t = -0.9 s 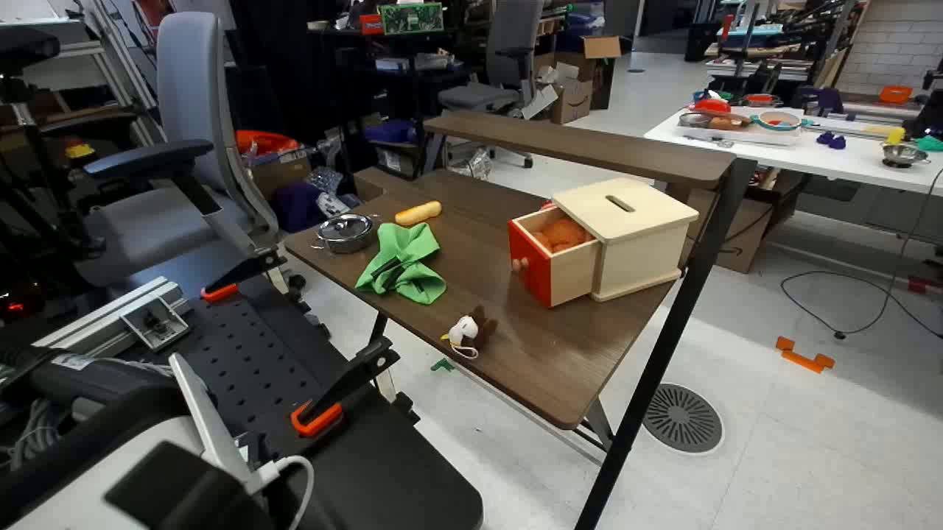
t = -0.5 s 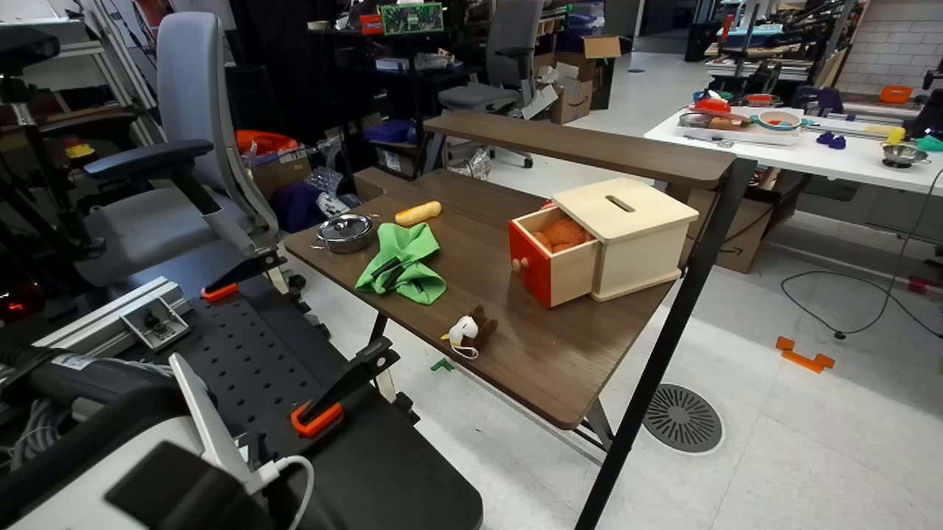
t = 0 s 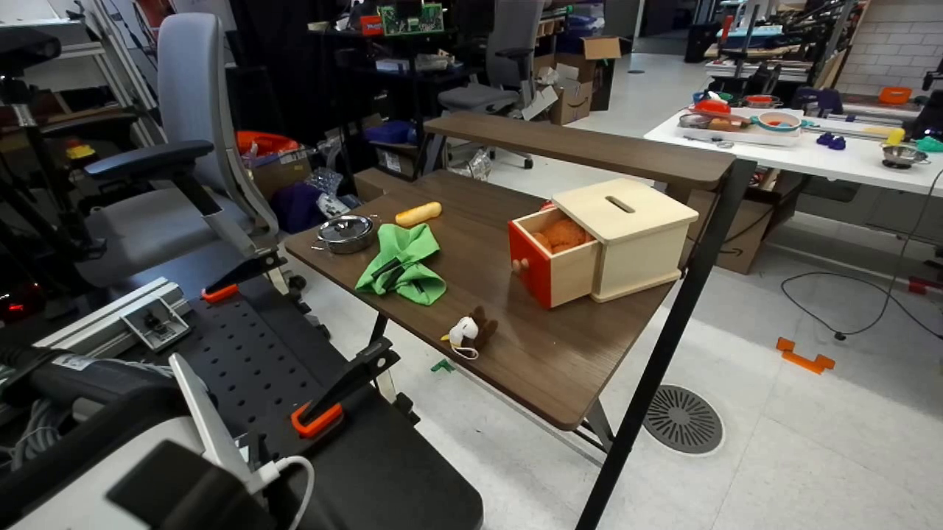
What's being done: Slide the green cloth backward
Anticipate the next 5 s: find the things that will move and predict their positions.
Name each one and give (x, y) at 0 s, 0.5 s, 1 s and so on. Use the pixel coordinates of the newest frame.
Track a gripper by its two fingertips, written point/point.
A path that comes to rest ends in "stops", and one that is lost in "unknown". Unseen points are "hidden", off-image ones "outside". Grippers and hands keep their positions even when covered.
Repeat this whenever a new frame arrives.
green cloth: (402, 264) (402, 264) (402, 264) (402, 264) (402, 264) (402, 264) (402, 264) (404, 264) (429, 264) (461, 258) (477, 246)
gripper: (478, 31)/(413, 18) (445, 137)/(393, 121) (418, 188)/(370, 174) (436, 199)/(388, 188) (453, 248)/(415, 236) (432, 246)/(401, 226) (408, 261)/(379, 239) (411, 284)/(383, 262) (438, 278)/(409, 257) (475, 274)/(446, 255) (491, 264)/(461, 247)

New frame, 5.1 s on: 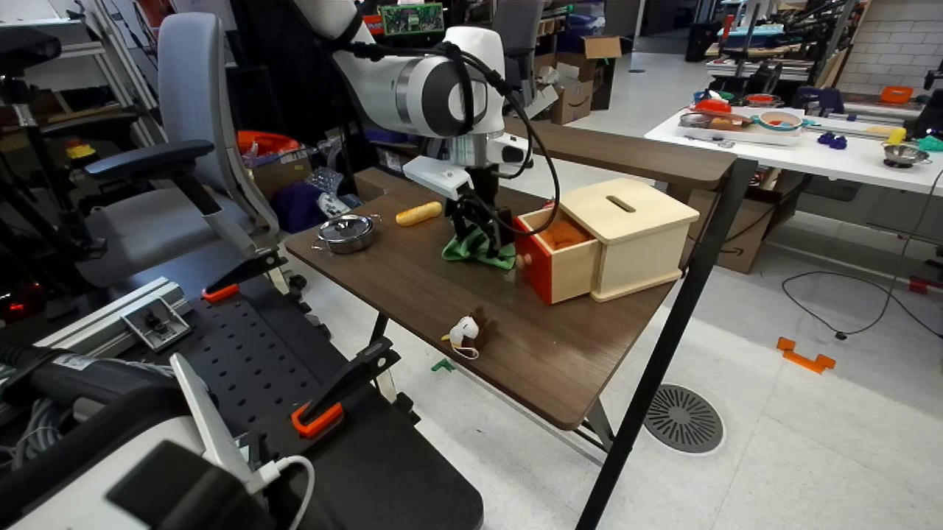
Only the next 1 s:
green cloth: (480, 243) (486, 232) (489, 226)
gripper: (494, 261)/(464, 245) (501, 249)/(471, 234) (506, 242)/(476, 228)

